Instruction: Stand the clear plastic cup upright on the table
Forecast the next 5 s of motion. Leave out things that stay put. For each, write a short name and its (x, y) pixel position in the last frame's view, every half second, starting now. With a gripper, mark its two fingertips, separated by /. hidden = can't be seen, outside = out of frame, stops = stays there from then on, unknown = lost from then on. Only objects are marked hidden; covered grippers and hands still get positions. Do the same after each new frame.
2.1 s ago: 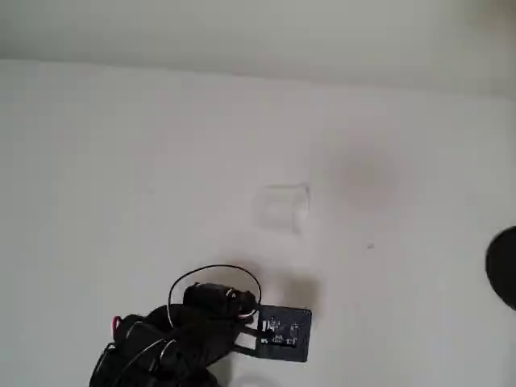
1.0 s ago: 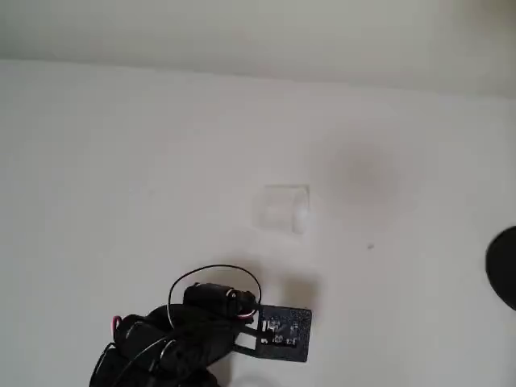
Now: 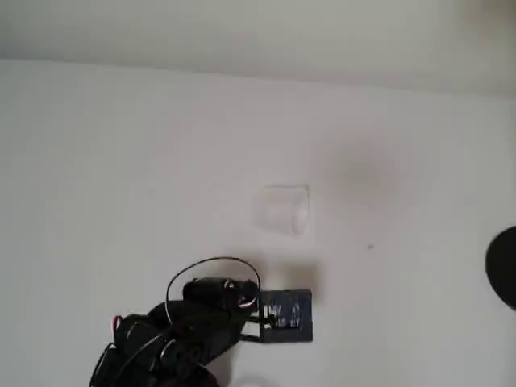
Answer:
clear plastic cup: (282, 209) (282, 209) (282, 209) (280, 202) (268, 168) (257, 170) (262, 201) (270, 209) (274, 213) stops
gripper: (261, 278)/(261, 277) (258, 238)/(270, 163) (272, 218)/(296, 156) (281, 219)/(294, 183) (262, 169)/(260, 124) (261, 120)/(216, 89) (279, 183)/(235, 166) (303, 212)/(248, 195) (300, 213)/(237, 193) (299, 197)/(232, 164) (291, 226)/(256, 156)

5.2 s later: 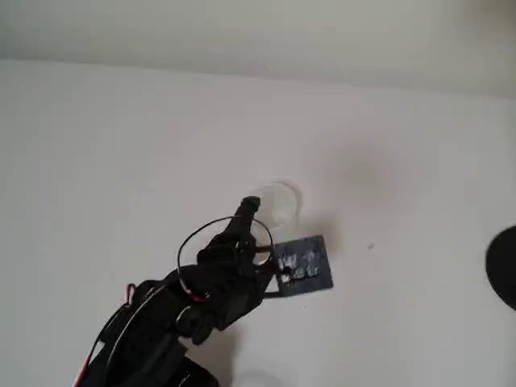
gripper: (281, 237)/(268, 181) (252, 286)/(252, 285) stops

